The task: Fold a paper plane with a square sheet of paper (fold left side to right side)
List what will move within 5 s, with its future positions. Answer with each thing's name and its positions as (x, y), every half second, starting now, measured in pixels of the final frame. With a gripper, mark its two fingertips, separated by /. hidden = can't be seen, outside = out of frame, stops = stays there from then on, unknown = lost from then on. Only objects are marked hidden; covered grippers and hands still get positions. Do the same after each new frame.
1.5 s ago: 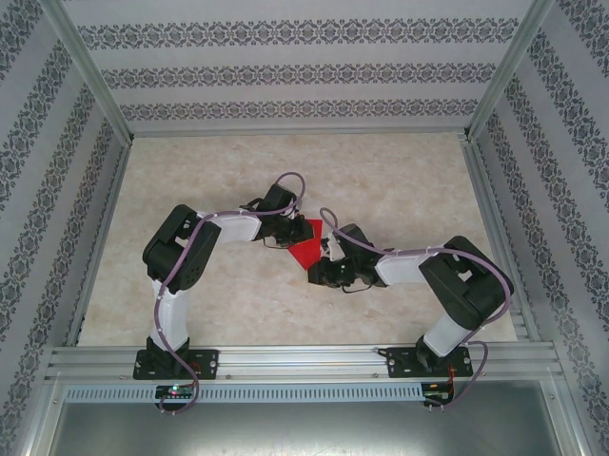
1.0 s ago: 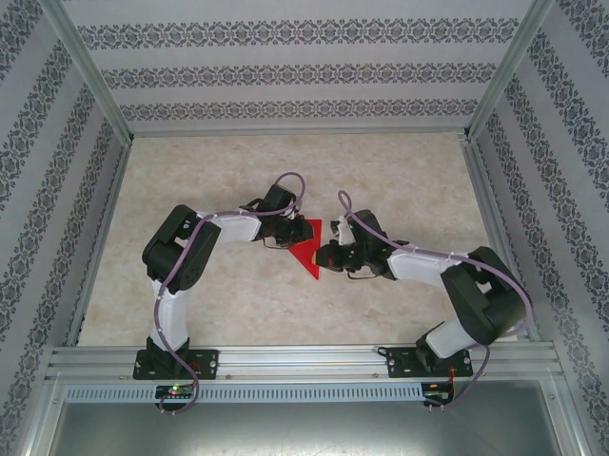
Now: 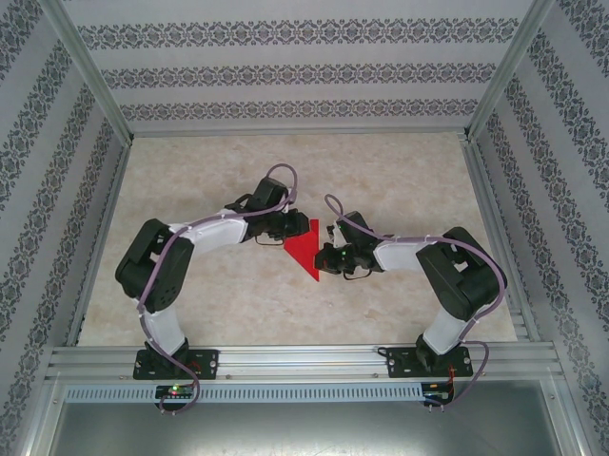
red folded paper: (305, 244) (305, 244) (305, 244) (305, 244) (305, 244) (306, 245) (309, 246) (310, 247) (309, 242) (306, 225) (305, 207)
robot's left gripper: (303, 231)/(309, 229) (313, 251)/(315, 250) (312, 252)/(314, 251) (302, 235)/(304, 234) (291, 212)/(293, 211) (280, 211)/(285, 209) (287, 233)/(297, 230) (300, 236)/(310, 232) (313, 229)/(316, 228) (307, 201)/(308, 200) (301, 188)/(302, 187)
robot's right gripper: (315, 267)/(315, 267) (315, 267)/(315, 267) (315, 267)/(315, 267) (315, 268)/(315, 268) (315, 267)/(315, 267) (315, 269)/(317, 269) (329, 245)/(345, 247) (352, 245)/(369, 249) (353, 250)/(373, 256) (331, 248)/(345, 257) (308, 240)/(316, 251)

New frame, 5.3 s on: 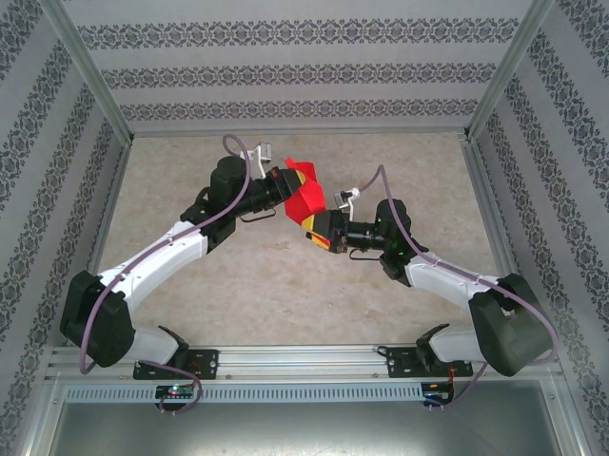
red folded paper: (305, 199) (304, 199) (313, 198) (323, 198) (337, 215) (325, 234) (320, 253) (321, 257) (322, 258) (316, 257) (311, 257)
robot's left gripper: (303, 178)/(304, 178) (302, 175)/(302, 174) (294, 182)/(297, 179) (241, 185)/(257, 178) (193, 193)/(216, 183) (194, 198)/(219, 188) (215, 203)/(240, 194) (274, 232)/(293, 225) (303, 243)/(318, 238) (312, 239)/(313, 239) (304, 239)/(304, 239)
robot's right gripper: (303, 225)/(307, 235) (309, 220)/(310, 225) (314, 227)/(314, 228) (335, 227)/(336, 227) (351, 224)/(352, 223) (332, 253)/(333, 245) (315, 289)/(333, 258) (332, 242)/(362, 238) (340, 234)/(365, 239) (339, 237)/(360, 245) (325, 233)/(336, 238)

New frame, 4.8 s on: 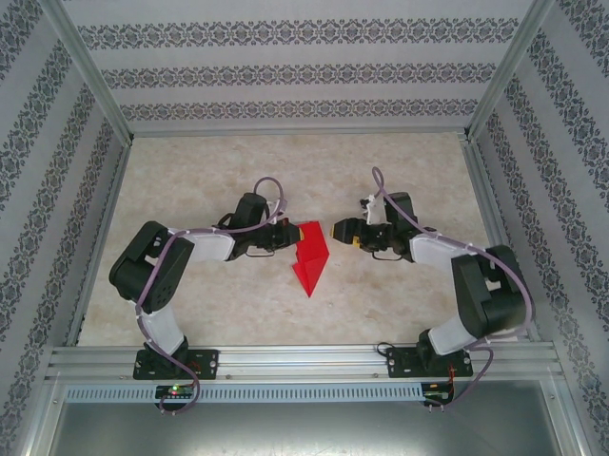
robot's left gripper: (303, 237)/(303, 237) (305, 239)/(305, 239) (305, 239)/(305, 239) (301, 241)/(307, 240) (292, 235)/(310, 242) (310, 272)/(331, 286) (311, 278)/(323, 285) (313, 282)/(318, 285) (311, 283)/(312, 284) (317, 272)/(318, 272) (315, 265)/(316, 265)
robot's right gripper: (331, 233)/(345, 239) (321, 234)/(329, 239) (320, 237)/(323, 239) (324, 239)/(324, 239) (325, 244)/(325, 244) (325, 244)/(325, 244) (325, 245)/(325, 245) (324, 247)/(324, 247) (326, 232)/(337, 238) (339, 239)/(355, 246) (320, 244)/(335, 248)

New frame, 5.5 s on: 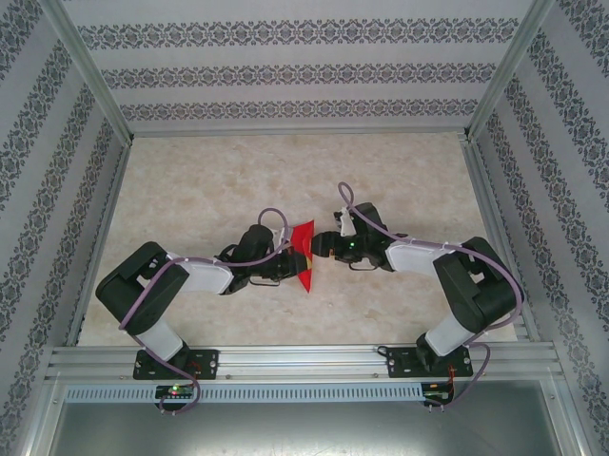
red folded paper: (303, 251) (300, 253) (300, 253) (297, 253) (293, 252) (288, 249) (284, 246) (280, 244) (281, 244) (283, 243) (288, 237)
robot's left gripper: (310, 265)/(310, 265) (305, 269)/(306, 268) (306, 267)/(306, 267) (305, 267)/(306, 266) (298, 263)/(303, 260) (277, 253)/(284, 249) (249, 259)/(262, 252) (257, 264)/(269, 258) (265, 257)/(272, 253) (273, 254)/(273, 253) (278, 248)/(279, 247)
robot's right gripper: (310, 248)/(325, 252) (309, 246)/(322, 250) (306, 250)/(317, 254) (303, 249)/(311, 252) (302, 250)/(310, 253) (301, 249)/(310, 252) (301, 249)/(309, 252) (301, 249)/(309, 252) (301, 249)/(309, 252) (303, 246)/(312, 250) (319, 224)/(329, 233)

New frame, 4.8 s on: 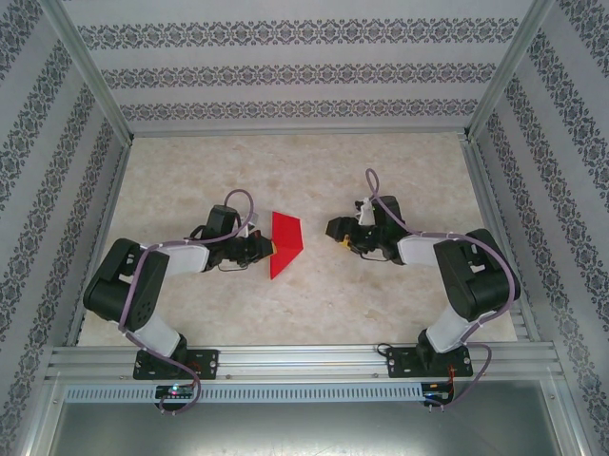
red folded paper: (285, 242) (292, 229) (297, 235) (302, 242) (305, 251) (308, 258) (308, 258) (308, 259) (308, 258) stops
robot's left gripper: (276, 251)/(276, 251) (282, 241)/(282, 241) (288, 245)/(288, 245) (289, 255)/(290, 255) (295, 263)/(295, 263) (281, 262)/(291, 258) (292, 267)/(310, 274) (298, 271)/(317, 283) (300, 274)/(312, 282) (304, 278)/(308, 281) (307, 276)/(308, 277)
robot's right gripper: (324, 231)/(335, 239) (313, 218)/(318, 227) (311, 214)/(313, 221) (317, 225)/(317, 225) (322, 237)/(322, 237) (322, 240)/(322, 240) (321, 238)/(321, 238) (321, 240)/(321, 240) (321, 239)/(321, 239) (320, 238)/(322, 239) (335, 223)/(348, 229)

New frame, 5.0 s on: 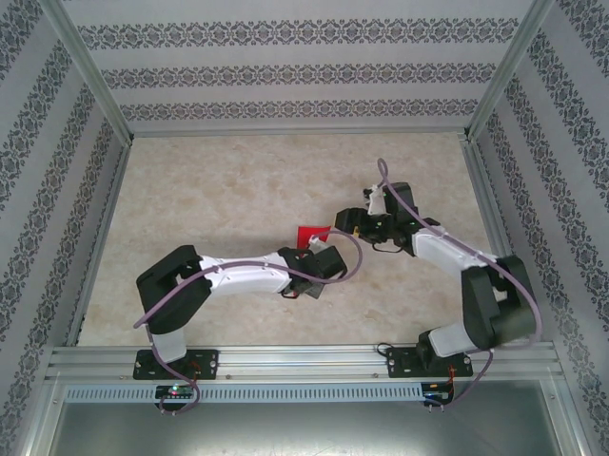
robot's left gripper: (306, 276)/(308, 277) (307, 271)/(308, 271) (312, 264)/(313, 264) (312, 265)/(313, 265) (309, 266)/(309, 266) (309, 267)/(310, 267) (308, 268)/(311, 266) (298, 260)/(306, 256) (292, 255)/(299, 251) (296, 252)/(302, 249) (301, 249)/(301, 249)
robot's right gripper: (334, 223)/(347, 229) (339, 240)/(353, 246) (320, 246)/(333, 251) (309, 243)/(321, 248) (309, 244)/(319, 249) (305, 244)/(314, 249) stops

